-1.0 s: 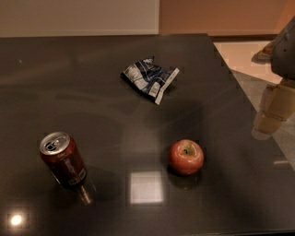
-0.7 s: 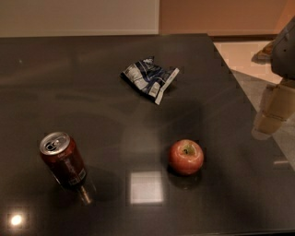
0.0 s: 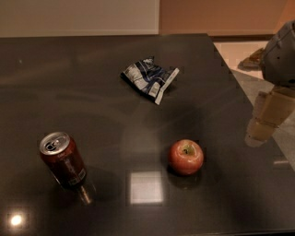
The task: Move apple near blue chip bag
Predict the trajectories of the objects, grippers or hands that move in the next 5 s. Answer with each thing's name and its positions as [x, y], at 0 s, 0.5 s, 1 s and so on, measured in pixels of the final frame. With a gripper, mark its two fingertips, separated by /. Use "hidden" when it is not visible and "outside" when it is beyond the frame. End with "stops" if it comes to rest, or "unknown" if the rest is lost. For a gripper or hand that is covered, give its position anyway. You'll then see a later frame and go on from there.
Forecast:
red apple: [186, 157] [186, 157] [186, 157] [186, 157] [185, 157] [186, 151] [189, 132] [192, 114] [191, 95] [185, 88] [180, 87]
robot gripper: [239, 66]/[252, 144] [216, 84]/[235, 162] [192, 102]/[218, 179] [184, 113]/[209, 189] [182, 127]/[200, 183] [183, 133]/[193, 168] [187, 117]/[194, 148] [190, 100]/[194, 129] [191, 84]/[191, 108] [185, 80]/[184, 100] [181, 79]/[179, 98]

